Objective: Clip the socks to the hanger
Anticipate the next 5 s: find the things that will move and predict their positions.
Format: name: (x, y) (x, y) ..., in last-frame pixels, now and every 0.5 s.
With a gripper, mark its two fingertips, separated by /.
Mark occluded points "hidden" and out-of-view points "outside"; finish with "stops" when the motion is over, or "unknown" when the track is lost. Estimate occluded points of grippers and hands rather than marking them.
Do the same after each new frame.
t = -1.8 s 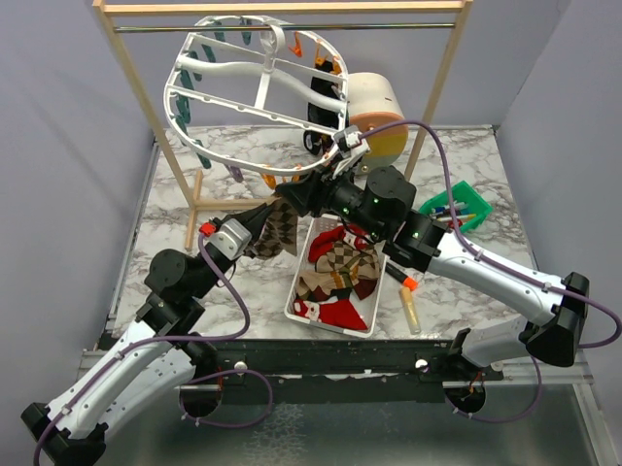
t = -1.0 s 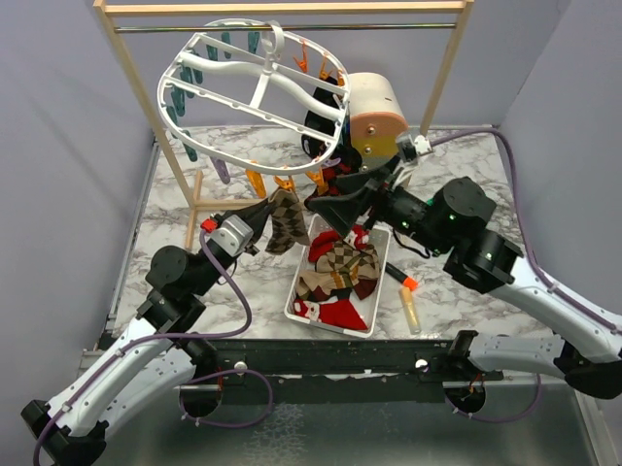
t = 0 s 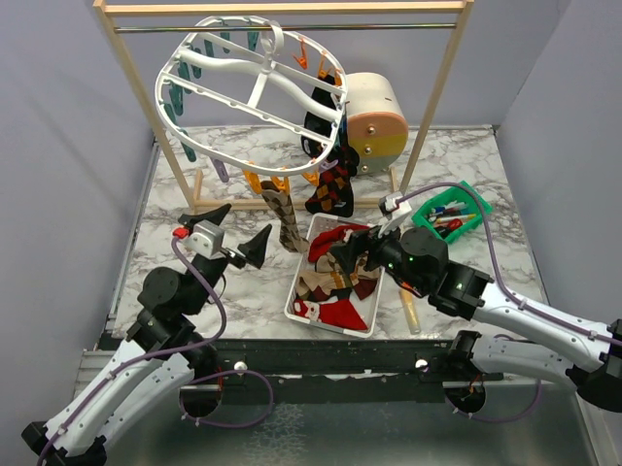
robot's left gripper: (233, 204)/(270, 223) (232, 222)/(268, 228) (237, 225)/(271, 228) (241, 225)/(274, 230) (228, 224)/(263, 226) (235, 224)/(269, 228) (234, 224)/(268, 227) (234, 224)/(268, 227) (243, 226)/(275, 236) (281, 229)/(299, 264) (304, 230)/(315, 272)
robot's right gripper: (331, 246)/(360, 232) (336, 241)/(367, 235) (350, 248)/(373, 245) (327, 262)/(348, 257) (312, 263)/(329, 255) (317, 262)/(335, 255) (319, 262)/(331, 258) (333, 246)/(333, 246) (359, 239)/(359, 239) (359, 244)/(359, 244) (348, 255)/(348, 255)

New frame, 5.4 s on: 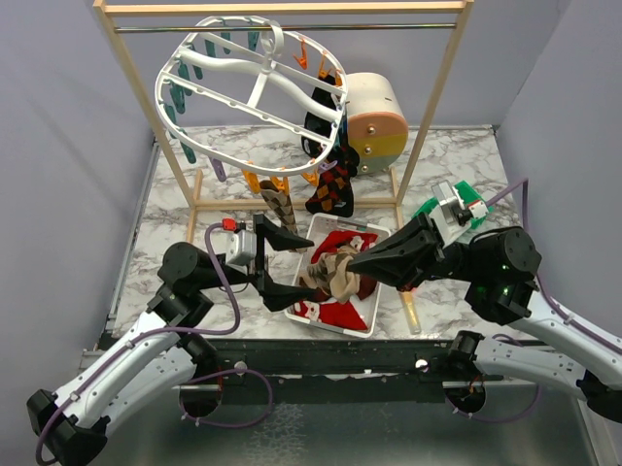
brown argyle sock: (333, 275) (338, 277) (343, 279) (340, 288) (326, 276) (308, 251) (304, 254) (317, 272) (324, 277) (326, 277) (330, 272)
robot's left gripper: (314, 244)/(318, 288) (319, 256)/(321, 287) (326, 263)/(326, 276) (330, 269)/(330, 269) (322, 227)/(322, 227) (305, 218)/(305, 218) (314, 251)/(314, 251) (324, 265)/(324, 265) stops
robot's right gripper: (346, 261)/(346, 261) (350, 268)/(350, 268) (356, 272)/(356, 272) (356, 278)/(356, 278) (373, 286)/(371, 252) (329, 235)/(340, 224) (327, 213)/(340, 205) (322, 229)/(339, 219) (322, 236)/(338, 229) (312, 245)/(324, 240) (317, 249)/(318, 248)

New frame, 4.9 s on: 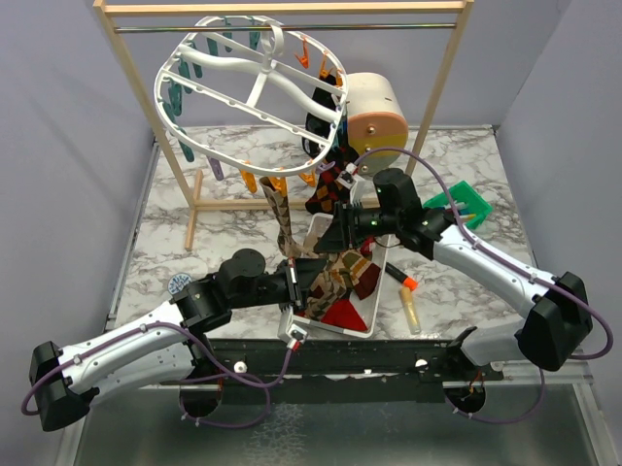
brown argyle sock: (327, 276) (344, 255) (365, 254) (369, 262) (372, 272) (375, 282) (375, 283) (373, 283) (364, 287) (340, 277) (333, 277)
robot's left gripper: (327, 264)/(327, 264) (331, 253)/(318, 272) (310, 228)/(328, 267) (336, 226)/(353, 259) (343, 228)/(347, 242) (354, 233)/(359, 268) (358, 245)/(359, 268) (362, 256)/(362, 265) (357, 265)/(357, 265) (345, 253)/(345, 253) (341, 257)/(341, 257)
robot's right gripper: (315, 249)/(319, 247) (329, 233)/(329, 233) (364, 227)/(364, 227) (372, 235)/(372, 235) (373, 251)/(373, 251) (374, 259)/(374, 259) (374, 262)/(374, 262) (373, 267)/(373, 267) (368, 275)/(365, 250) (365, 238)/(370, 216) (354, 242)/(362, 224)

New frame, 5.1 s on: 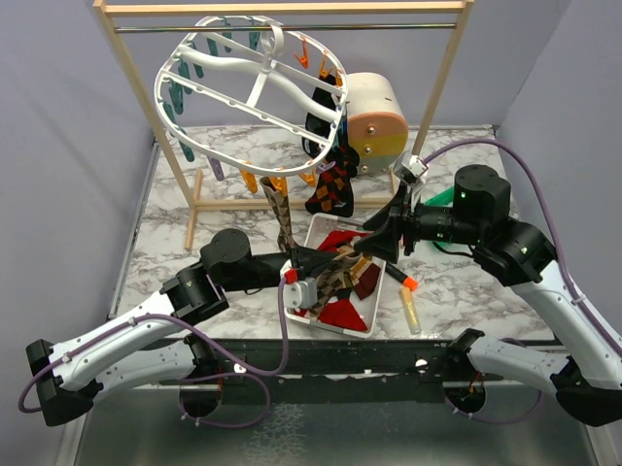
brown argyle sock: (332, 278) (332, 278) (332, 278) (332, 277) (332, 275) (334, 269) (334, 267) (332, 271) (333, 272) (335, 272) (336, 265)
robot's left gripper: (341, 257)/(341, 257) (342, 257)/(342, 257) (342, 257)/(342, 257) (343, 256)/(343, 256) (343, 255)/(343, 255) (343, 245)/(343, 245) (341, 243)/(341, 243) (339, 243)/(339, 243) (342, 245)/(342, 245) (345, 244)/(345, 244) (332, 213)/(346, 257)
robot's right gripper: (355, 245)/(362, 227) (351, 246)/(359, 231) (352, 250)/(359, 235) (354, 255)/(362, 237) (353, 250)/(356, 244) (350, 247)/(350, 247) (354, 240)/(363, 223) (348, 230)/(360, 216) (344, 236)/(354, 224) (346, 236)/(346, 236) (350, 226)/(350, 226)

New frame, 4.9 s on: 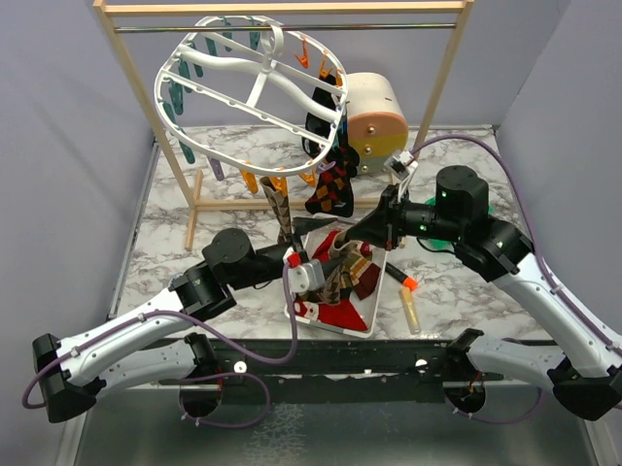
brown argyle sock: (335, 269) (339, 250) (346, 243) (349, 236) (363, 233) (363, 238) (362, 243) (360, 244) (358, 244) (356, 245) (353, 246)
robot's left gripper: (339, 221)/(347, 254) (312, 214)/(334, 257) (336, 213)/(356, 252) (330, 201)/(356, 237) (307, 209)/(337, 219) (327, 220)/(353, 244) (341, 210)/(365, 237) (344, 205)/(365, 227) (349, 203)/(363, 219) (355, 210)/(355, 210) (343, 217)/(343, 217)
robot's right gripper: (348, 232)/(348, 232) (362, 206)/(362, 206) (364, 198)/(364, 198) (367, 195)/(367, 195) (384, 192)/(384, 192) (382, 201)/(382, 201) (379, 205)/(379, 205) (375, 206)/(375, 206) (371, 206)/(371, 206) (370, 206)/(370, 206) (372, 201)/(387, 203)

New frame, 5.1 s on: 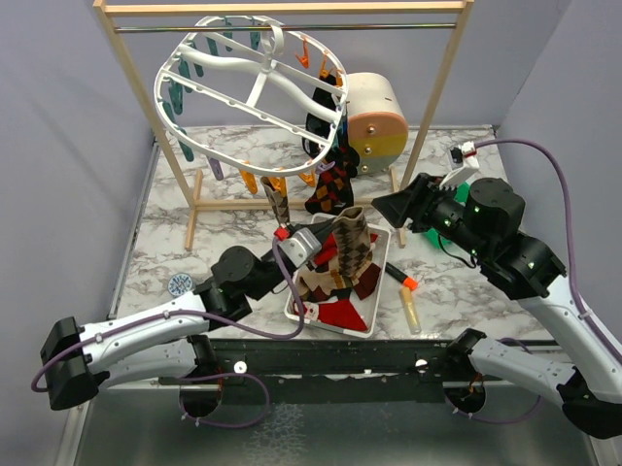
brown argyle sock: (353, 247) (336, 249) (320, 251) (306, 253) stops
robot's left gripper: (340, 220)/(340, 220) (314, 228)/(314, 228) (301, 229)/(301, 229) (295, 218)/(295, 218) (293, 220)/(293, 220) (290, 220)/(290, 220) stops
robot's right gripper: (374, 200)/(391, 200) (367, 203)/(383, 194) (348, 198)/(363, 188) (340, 185)/(354, 178) (324, 189)/(345, 179) (305, 190)/(335, 179) (294, 188)/(324, 178) (290, 185)/(318, 176) (288, 175)/(315, 168) (288, 174)/(309, 168) (294, 173)/(305, 170)

